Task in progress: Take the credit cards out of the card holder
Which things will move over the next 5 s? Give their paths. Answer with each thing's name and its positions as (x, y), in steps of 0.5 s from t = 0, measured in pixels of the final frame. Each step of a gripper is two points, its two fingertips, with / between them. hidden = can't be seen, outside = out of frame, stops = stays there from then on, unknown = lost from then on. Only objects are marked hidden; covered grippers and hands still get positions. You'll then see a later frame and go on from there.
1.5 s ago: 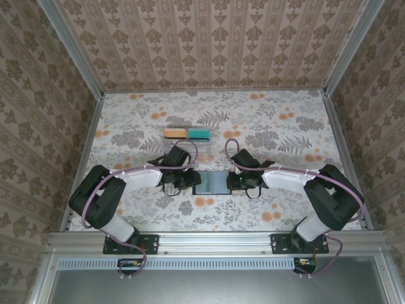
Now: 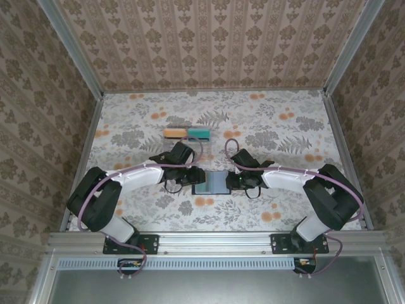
robot's left gripper: (196, 181)/(203, 180) (196, 183)/(203, 182) (200, 182)/(209, 180) (212, 176)/(221, 174) (213, 177)/(221, 176) (197, 179)/(197, 179) (197, 182)/(197, 182) stops
robot's right gripper: (228, 185)/(233, 184) (228, 185)/(233, 184) (228, 184)/(232, 184) (228, 184)/(232, 184) (230, 177)/(236, 177) (220, 177)/(223, 178) (211, 180)/(215, 180) stops

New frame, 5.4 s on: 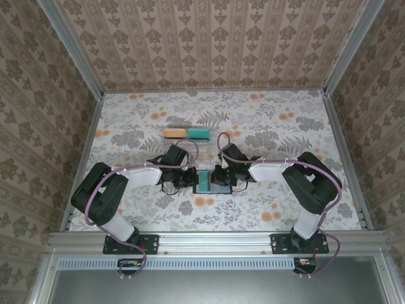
teal credit card: (205, 181) (209, 181) (215, 172) (221, 164) (217, 156) (213, 153) (215, 154) (197, 145) (186, 141) hidden hidden
robot's left gripper: (198, 183)/(198, 183) (196, 183)/(196, 183) (196, 180)/(196, 180) (194, 165)/(203, 161) (204, 155)/(207, 151) (208, 154)/(210, 152) (210, 153)/(210, 153) (192, 144)/(192, 144) (183, 141)/(183, 141) (191, 134)/(191, 134) (196, 137)/(196, 137)
robot's right gripper: (211, 182)/(211, 182) (217, 180)/(217, 180) (223, 175)/(223, 175) (228, 167)/(228, 167) (222, 155)/(222, 155) (221, 153)/(221, 153) (218, 154)/(226, 156) (221, 153)/(234, 156) (227, 151)/(241, 154) (231, 151)/(246, 154) (233, 150)/(248, 153)

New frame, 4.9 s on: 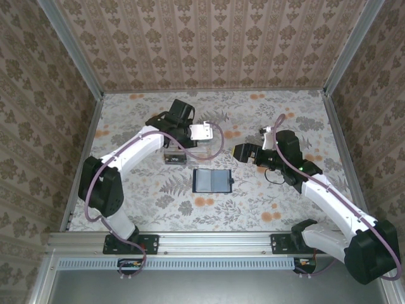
robot's left gripper: (196, 137)/(196, 137) (197, 137)/(197, 137) (199, 135)/(199, 135) (199, 135)/(199, 137) (198, 129)/(198, 135) (196, 124)/(197, 131) (158, 111)/(180, 125) (111, 157)/(137, 154) (103, 167)/(125, 160) (111, 150)/(132, 145) (123, 146)/(145, 146)
robot's right gripper: (233, 150)/(248, 153) (234, 152)/(249, 155) (234, 152)/(249, 156) (234, 152)/(249, 156) (233, 152)/(248, 155) (233, 151)/(248, 155) (238, 152)/(255, 156) (261, 143)/(285, 146) (275, 143)/(298, 144) (271, 142)/(294, 142) (270, 141)/(292, 141)

